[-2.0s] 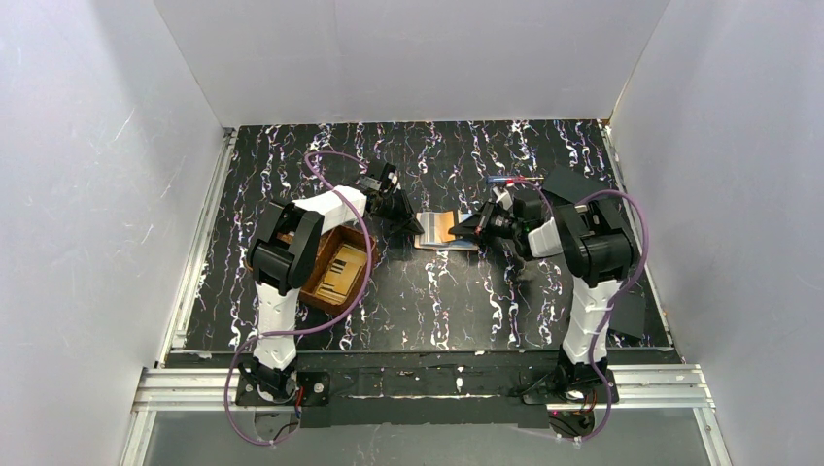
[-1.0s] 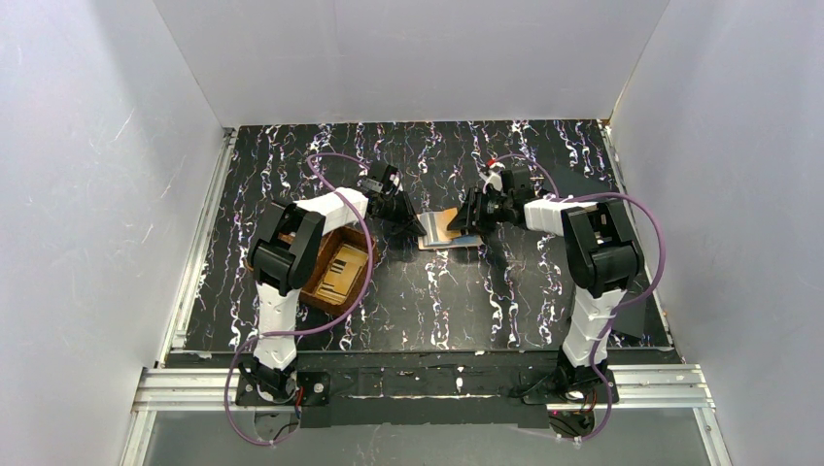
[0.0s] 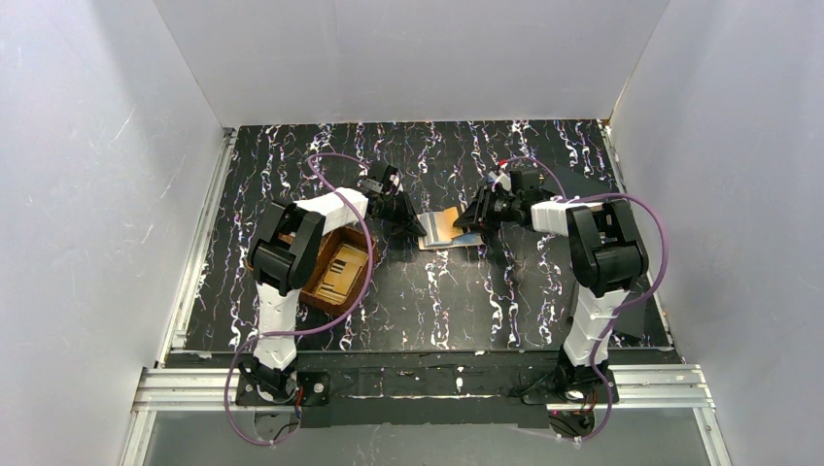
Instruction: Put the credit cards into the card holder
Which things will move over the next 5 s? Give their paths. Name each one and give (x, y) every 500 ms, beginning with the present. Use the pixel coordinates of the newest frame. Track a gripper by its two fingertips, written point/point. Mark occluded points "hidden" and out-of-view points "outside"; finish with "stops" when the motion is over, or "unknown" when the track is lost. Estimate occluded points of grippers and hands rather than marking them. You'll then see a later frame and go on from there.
orange credit card: (449, 223) (451, 221) (453, 225) (464, 232) (465, 233) (463, 238) (458, 235) (453, 230) (448, 224) stops
robot's right gripper: (454, 223)/(460, 227) (458, 225)/(458, 225) (457, 232)/(458, 232) (469, 237)/(470, 237) (469, 237)/(469, 237) (467, 244)/(467, 244) (464, 241)/(465, 241) (460, 232)/(460, 232) (458, 228)/(458, 228) stops

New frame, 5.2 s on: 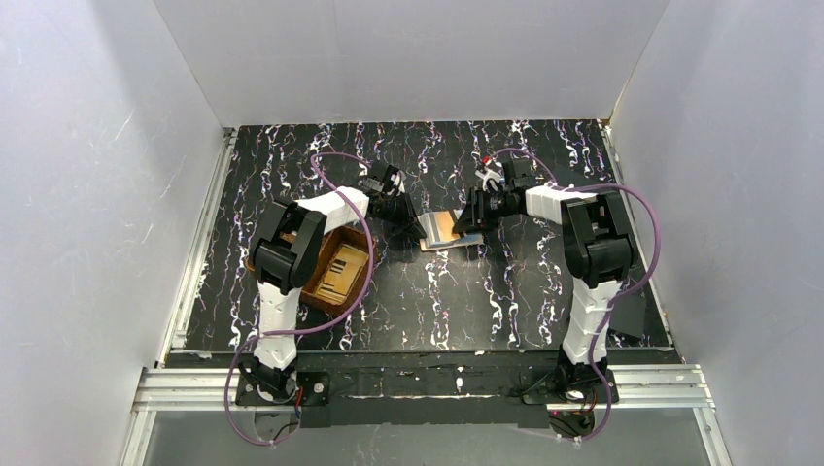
tan folding card holder: (449, 229) (449, 229) (449, 229) (447, 229) (448, 232) (448, 232) (446, 230) (442, 228) (438, 231) (433, 234) (430, 234)
robot's left gripper: (424, 236)/(425, 236) (424, 236)/(425, 236) (424, 236)/(424, 236) (422, 237)/(423, 237) (419, 241)/(421, 240) (418, 231)/(419, 230) (404, 257)/(405, 257) (390, 264)/(390, 264) (386, 267)/(387, 267) (399, 255)/(400, 254) (400, 236)/(410, 226)
robot's right gripper: (453, 229)/(461, 232) (446, 234)/(453, 234) (446, 234)/(453, 234) (440, 234)/(447, 235) (481, 213)/(504, 218) (484, 223)/(505, 226) (489, 218)/(490, 218) (432, 208)/(432, 208) (403, 250)/(422, 245) (423, 244)/(448, 224) (443, 248)/(462, 229)

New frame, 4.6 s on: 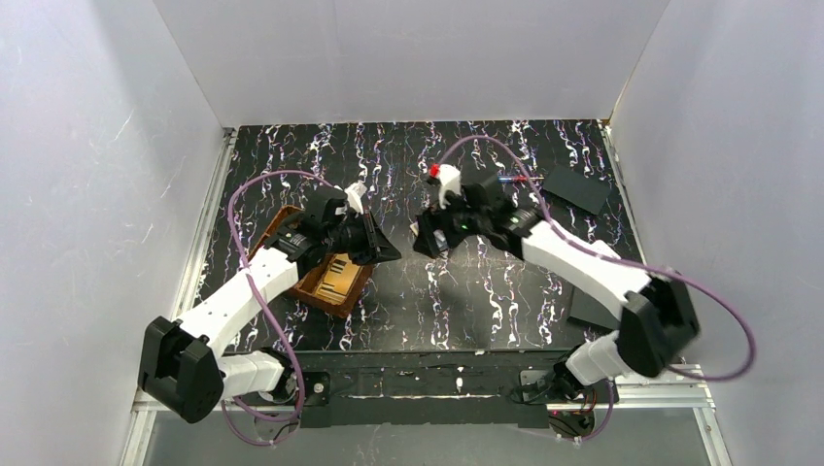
tan folding card holder: (433, 234) (430, 234) (428, 234) (425, 234) (423, 233) (420, 233) (420, 233) (419, 233) (419, 230) (458, 215) hidden
robot's left gripper: (399, 256)/(400, 255) (401, 238)/(409, 230) (404, 224)/(419, 212) (398, 226)/(414, 219) (408, 209)/(425, 201) (409, 230)/(419, 230) (409, 229)/(414, 229) (407, 232)/(411, 231) (401, 234)/(413, 230) (383, 208)/(400, 199) (365, 235)/(380, 222)
robot's right gripper: (414, 245)/(439, 226) (445, 244)/(466, 225) (430, 266)/(444, 244) (432, 248)/(451, 229) (416, 249)/(424, 240) (417, 248)/(427, 242) (434, 240)/(446, 245) (422, 234)/(429, 240) (429, 232)/(431, 233) (476, 235)/(481, 233) (457, 255)/(461, 251)

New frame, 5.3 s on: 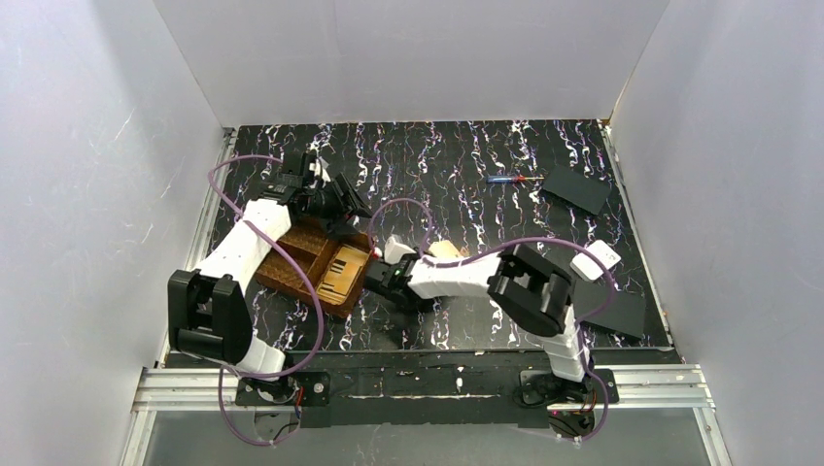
robot's left gripper: (360, 231)/(375, 219) (379, 236)/(394, 227) (434, 256)/(438, 254) (439, 269)/(443, 268) stops
robot's right gripper: (451, 268)/(454, 264) (415, 296)/(434, 276) (470, 257)/(478, 255) (461, 255)/(471, 253) (463, 248)/(466, 247) (457, 249)/(457, 249) (454, 261)/(454, 261) stops

